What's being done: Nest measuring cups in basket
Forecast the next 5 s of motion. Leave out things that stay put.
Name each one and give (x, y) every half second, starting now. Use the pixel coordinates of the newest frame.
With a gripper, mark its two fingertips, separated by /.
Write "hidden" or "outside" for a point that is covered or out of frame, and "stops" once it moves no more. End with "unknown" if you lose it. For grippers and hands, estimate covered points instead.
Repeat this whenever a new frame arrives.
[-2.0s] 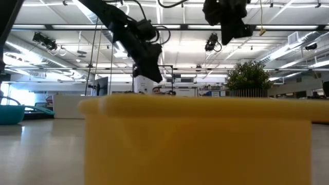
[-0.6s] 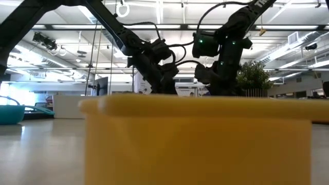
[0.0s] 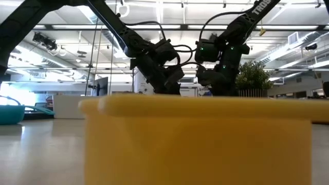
robot's left gripper: (184, 109)/(187, 108) (189, 110)/(192, 108) (189, 117)/(191, 114) (184, 119)/(187, 117) (185, 116)/(188, 115) (187, 113)/(190, 111) (190, 109)/(193, 108) (181, 103)/(183, 101) (148, 63)/(150, 60) (93, 51)/(96, 49) (71, 48)/(75, 47)
robot's right gripper: (214, 115)/(214, 115) (215, 114)/(215, 114) (235, 118)/(235, 118) (246, 116)/(246, 116) (236, 115)/(236, 115) (219, 112)/(219, 112) (207, 107)/(207, 107) (221, 94)/(221, 94) (221, 49)/(221, 49) (221, 37)/(221, 37) (223, 38)/(223, 38)

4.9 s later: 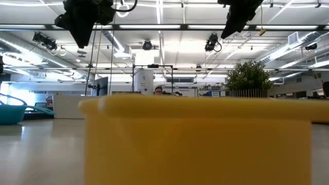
teal measuring cup: (12, 114) (12, 114) (12, 114) (11, 114) (27, 104) (66, 78) (106, 53) (149, 40) (168, 53) (172, 67) (187, 65)
robot's left gripper: (81, 48)/(85, 46) (43, 44)/(48, 43) (2, 83)/(8, 85) outside outside (28, 109)/(28, 109) (91, 45)/(91, 45) (160, 39)/(161, 39) (180, 61)/(180, 61) (184, 69)/(185, 69) (198, 64)/(199, 64)
robot's right gripper: (222, 37)/(222, 37) (224, 38)/(223, 38) (223, 38)/(223, 38) (223, 37)/(223, 38) (223, 37)/(223, 38) (222, 36)/(222, 36) (221, 23)/(221, 23) (223, 23)/(223, 23) (224, 22)/(224, 22) (224, 24)/(224, 24) (226, 17)/(226, 17)

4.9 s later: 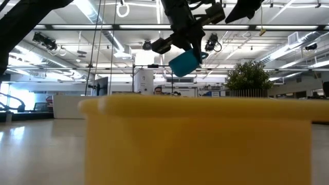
teal measuring cup: (186, 63) (190, 73) (188, 85) (185, 93) hidden hidden hidden hidden hidden hidden hidden
robot's left gripper: (199, 64)/(199, 63) (205, 75)/(206, 75) (202, 89)/(203, 89) (199, 97)/(200, 96) (199, 100)/(208, 97) (200, 73)/(209, 68) (179, 25)/(184, 15) (161, 14)/(165, 2) outside (182, 41)/(187, 21) (175, 80)/(176, 64)
robot's right gripper: (225, 22)/(225, 22) (247, 1)/(247, 1) (257, 0)/(257, 0) outside outside (263, 1)/(262, 2) (276, 1)/(275, 2) (272, 7)/(272, 7) (274, 10)/(274, 10) stops

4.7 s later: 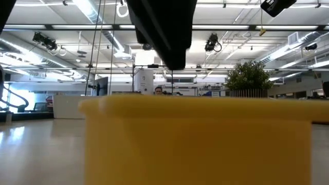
yellow measuring cup: (203, 144) (203, 144) (203, 144) (212, 123) (211, 90) (202, 47) (194, 61) (191, 68) (191, 76) (192, 84) (193, 88)
robot's left gripper: (175, 68)/(179, 49) (175, 80)/(174, 63) (187, 113)/(190, 103) (190, 166)/(192, 166) (206, 77)/(207, 77) (187, 61)/(187, 61) (182, 72)/(183, 72) (178, 74)/(178, 74) (178, 85)/(178, 85) (179, 90)/(179, 90) (180, 99)/(180, 99)

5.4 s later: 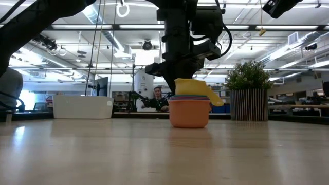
yellow measuring cup: (194, 90) (193, 89) (193, 88) (193, 79) (192, 84) (189, 97) (188, 102) stops
robot's left gripper: (177, 99)/(183, 98) (177, 98)/(182, 96) (177, 96)/(178, 96) (177, 81)/(178, 81) (175, 93)/(175, 93) (173, 96)/(179, 96) (182, 79)/(188, 78) (199, 23)/(205, 18) outside outside outside
robot's right gripper: (273, 15)/(273, 16) (273, 15)/(273, 16) (273, 15)/(273, 16) (273, 15)/(273, 16) (273, 15)/(273, 16) (273, 15)/(273, 16) (273, 15)/(273, 16) outside outside outside outside

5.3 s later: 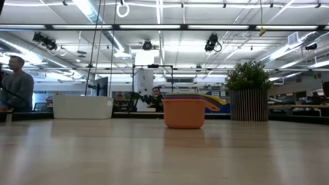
green measuring cup: hidden hidden hidden hidden hidden hidden hidden (281, 53) (239, 63) (239, 62) (226, 64)
robot's left gripper: outside outside outside outside outside outside outside outside outside (135, 6)/(142, 0) (156, 49)/(165, 44)
robot's right gripper: outside outside outside outside outside outside outside (251, 61)/(250, 61) (220, 66)/(220, 66) (219, 65)/(218, 65) (208, 63)/(207, 63)

